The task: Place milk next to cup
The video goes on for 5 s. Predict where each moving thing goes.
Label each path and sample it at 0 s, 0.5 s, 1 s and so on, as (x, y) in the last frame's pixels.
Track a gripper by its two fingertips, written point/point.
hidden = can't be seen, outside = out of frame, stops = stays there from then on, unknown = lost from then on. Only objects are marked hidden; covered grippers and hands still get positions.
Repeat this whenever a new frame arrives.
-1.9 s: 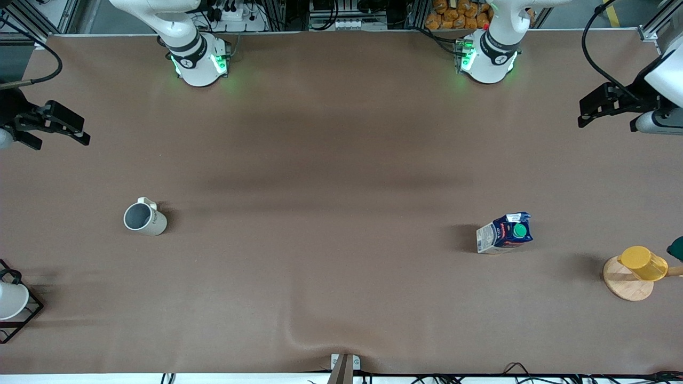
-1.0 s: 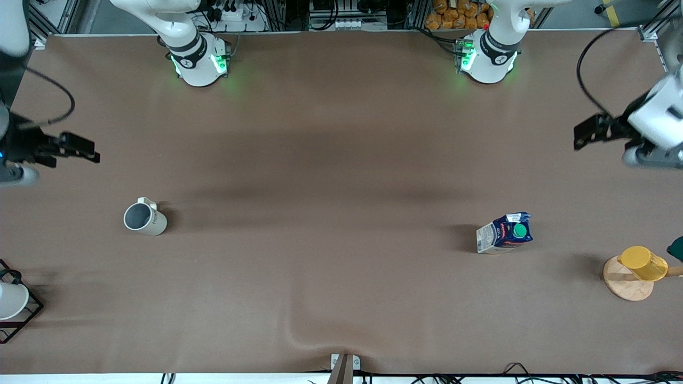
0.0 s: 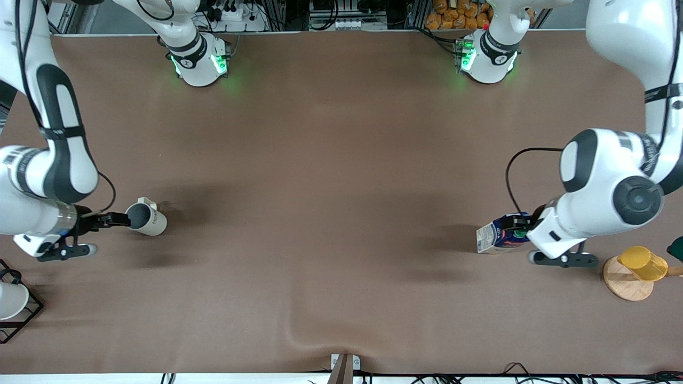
white mug with grey inside: (144, 218) (144, 218) (186, 212) (228, 207) (298, 200) (343, 200) stops
blue and white milk carton: (504, 233) (504, 233) (505, 235) (506, 237) (510, 225) (512, 218) (502, 215) (460, 202) (404, 176) (364, 158) (358, 162)
robot's left gripper: (506, 230)/(541, 232) (503, 231)/(538, 232) (499, 233)/(528, 234) (508, 236)/(521, 236) (520, 222)/(532, 222) (519, 217)/(531, 217) (514, 216)/(526, 216) (473, 201)/(485, 200) (398, 167)/(410, 165) (342, 142)/(353, 141) (336, 151)/(347, 149)
robot's right gripper: (97, 228)/(127, 223) (120, 228)/(135, 224) (141, 219)/(143, 219) (207, 206)/(208, 206) (284, 193)/(286, 194) (334, 192)/(335, 193) (328, 190)/(342, 199) (258, 193)/(287, 209) (156, 216)/(189, 224) (111, 220)/(144, 223) (85, 182)/(121, 184)

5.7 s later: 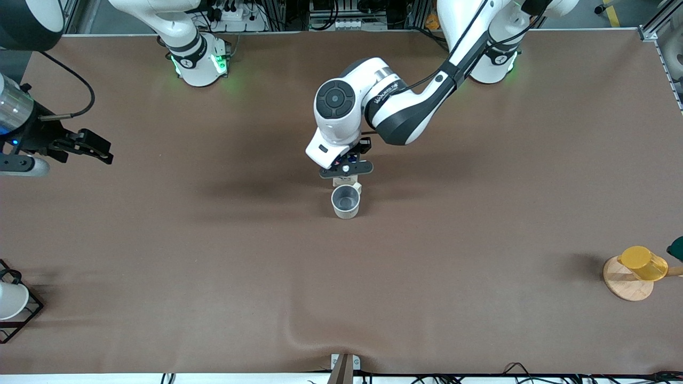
robot's left gripper: (339, 157)/(349, 156) (341, 161)/(352, 160) (340, 164)/(357, 162) (329, 163)/(360, 160) (382, 193)/(419, 186) (504, 216)/(546, 208) (589, 150)/(636, 146) (563, 134)/(610, 134) (569, 128)/(618, 132) (575, 125)/(625, 129) (578, 119)/(628, 122)

